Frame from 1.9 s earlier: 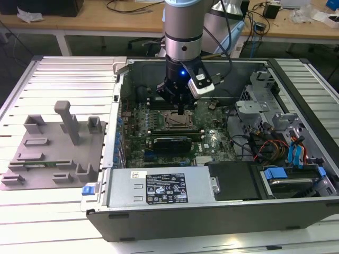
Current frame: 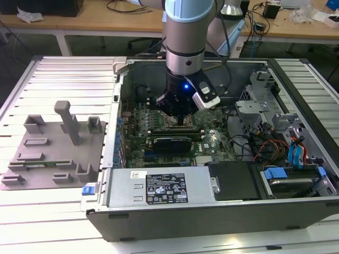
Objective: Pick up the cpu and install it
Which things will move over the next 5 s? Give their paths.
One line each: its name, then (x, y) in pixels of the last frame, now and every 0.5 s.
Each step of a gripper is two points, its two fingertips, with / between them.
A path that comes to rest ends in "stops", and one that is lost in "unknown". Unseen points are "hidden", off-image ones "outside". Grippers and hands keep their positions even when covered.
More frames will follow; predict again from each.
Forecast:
metal CPU socket lever: (176, 121) (176, 121) (176, 121) (174, 121) (171, 121) (169, 122) (168, 122) hidden hidden hidden hidden
gripper: (180, 124)/(180, 124) (180, 124)/(180, 124) (180, 124)/(180, 124) (179, 125)/(178, 125) (173, 126)/(173, 126) (169, 127)/(169, 127) (169, 126)/(169, 126) (169, 129)/(169, 129) (168, 128)/(168, 128) stops

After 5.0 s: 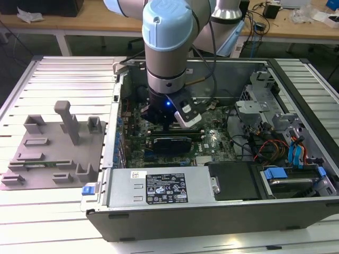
gripper: (166, 129)/(166, 129) (165, 129)/(165, 129) (164, 129)/(164, 129) (163, 127)/(163, 127) (163, 128)/(162, 128) (162, 128)/(162, 128) (162, 128)/(162, 128) (162, 121)/(162, 121) (163, 123)/(162, 123) (165, 123)/(165, 123) (171, 123)/(171, 123)

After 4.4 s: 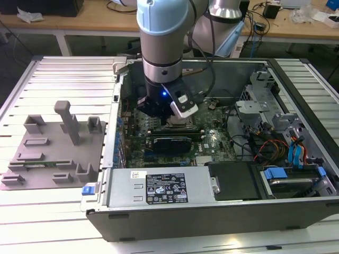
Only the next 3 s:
gripper: (164, 123)/(164, 123) (170, 123)/(170, 123) (176, 123)/(176, 123) (177, 118)/(177, 118) (178, 115)/(178, 115) (178, 112)/(178, 112) (178, 112)/(178, 112)

